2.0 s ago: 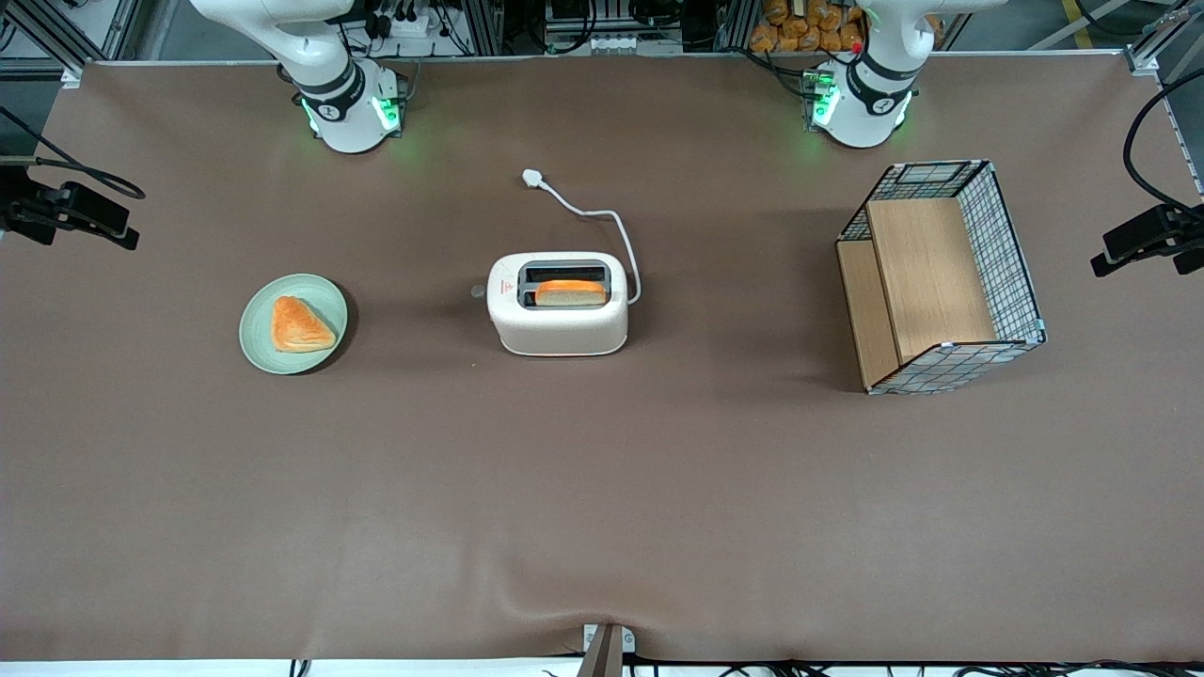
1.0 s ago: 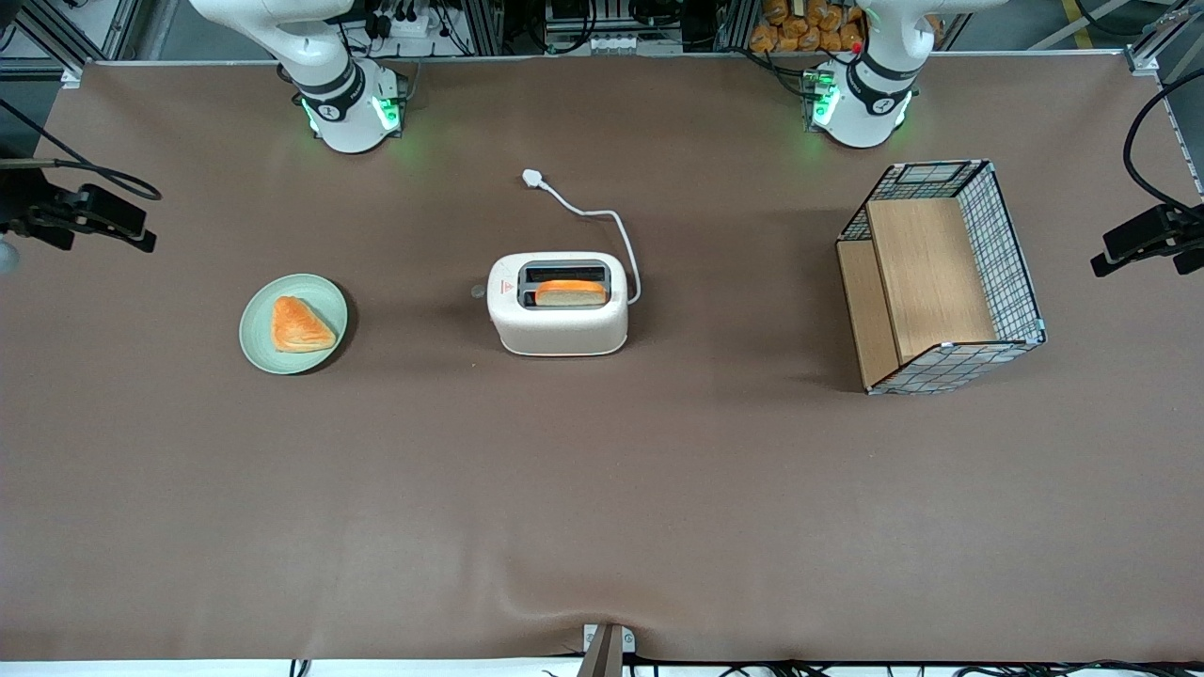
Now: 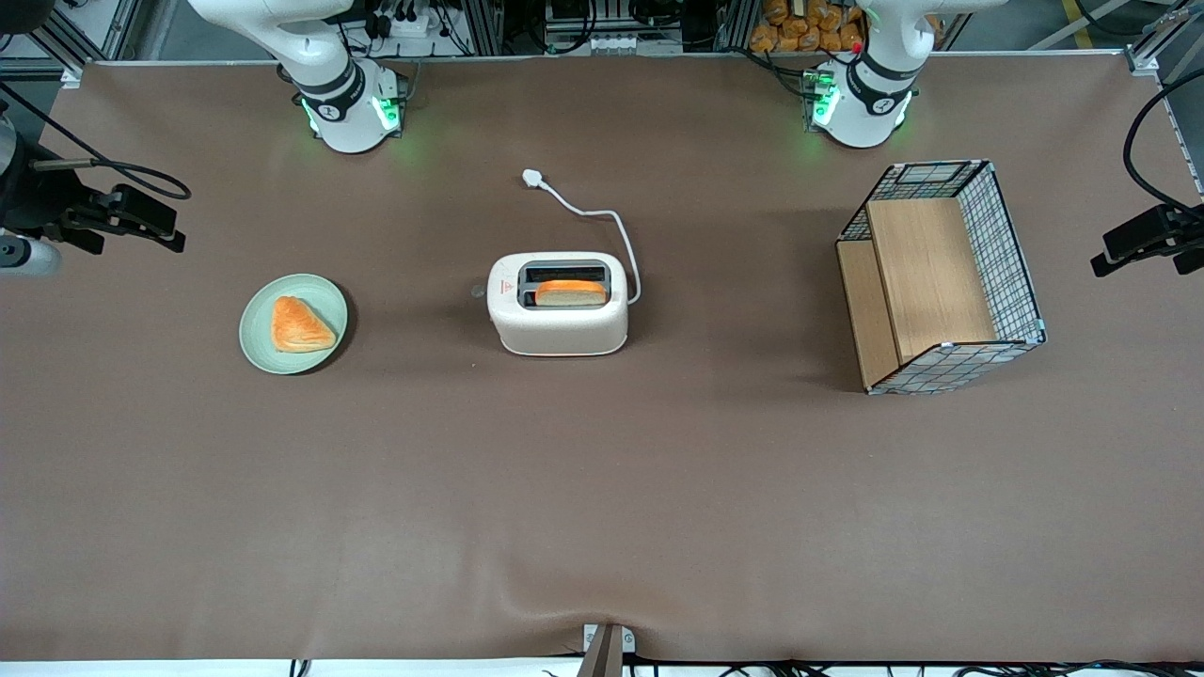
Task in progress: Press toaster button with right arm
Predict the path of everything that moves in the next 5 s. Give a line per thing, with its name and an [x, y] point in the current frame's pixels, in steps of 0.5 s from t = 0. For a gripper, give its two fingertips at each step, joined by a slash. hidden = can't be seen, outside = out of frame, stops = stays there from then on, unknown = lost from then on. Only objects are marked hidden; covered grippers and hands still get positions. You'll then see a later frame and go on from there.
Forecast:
gripper: [107, 247]/[181, 245] [129, 247]/[202, 243] [195, 245]/[256, 238] [314, 235]/[324, 233] [382, 245]/[382, 245] [417, 249]/[417, 249] [454, 265]/[455, 265] [481, 276]/[482, 276] [477, 283]/[477, 283] [475, 289]/[475, 289] [475, 293]/[476, 294]

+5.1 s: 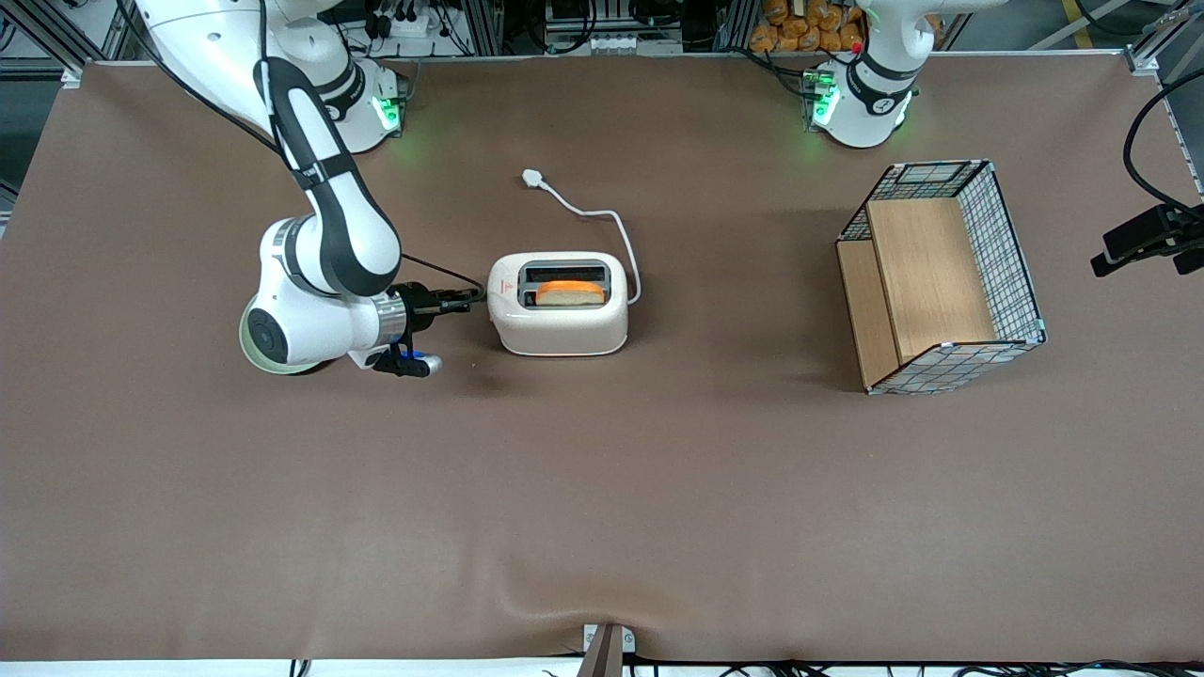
gripper: [476, 294]/[476, 294] [478, 296]/[478, 296] [481, 299]/[481, 300] [482, 301]/[482, 301] [481, 302]/[481, 302] [431, 323]/[450, 323] [354, 335]/[400, 336] [256, 325]/[309, 325] [166, 293]/[229, 291] [94, 260]/[165, 262] [79, 243]/[153, 244]

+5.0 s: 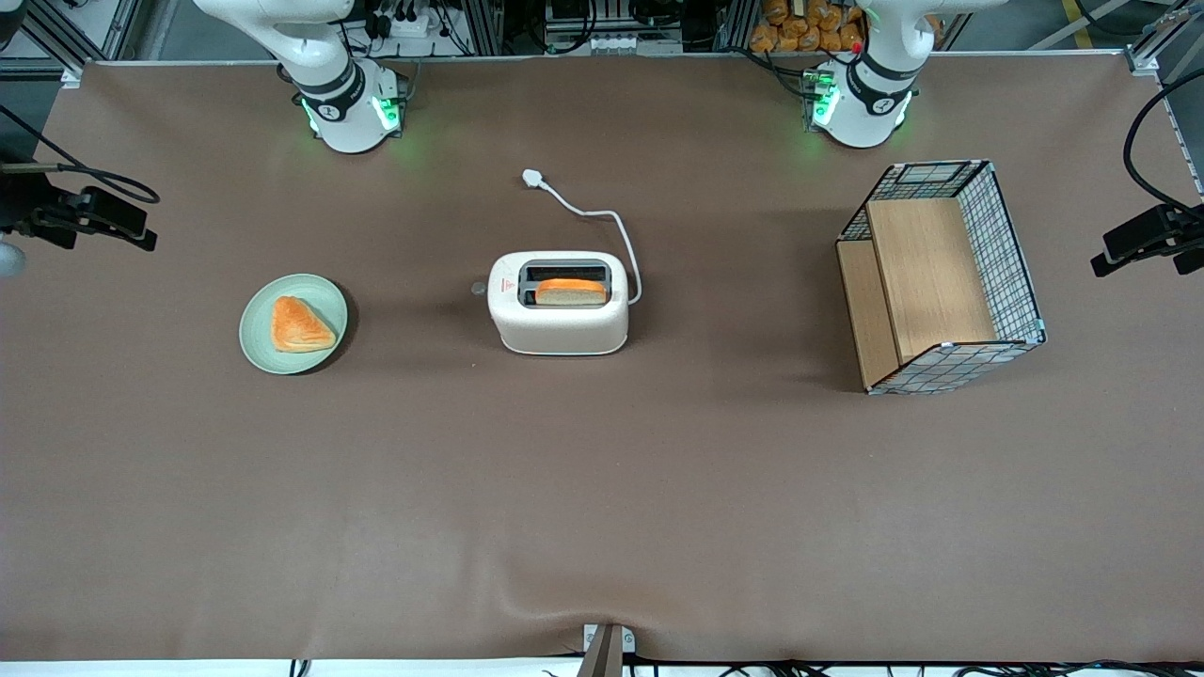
gripper: [80, 243]/[153, 244] [59, 237]/[133, 240] stops

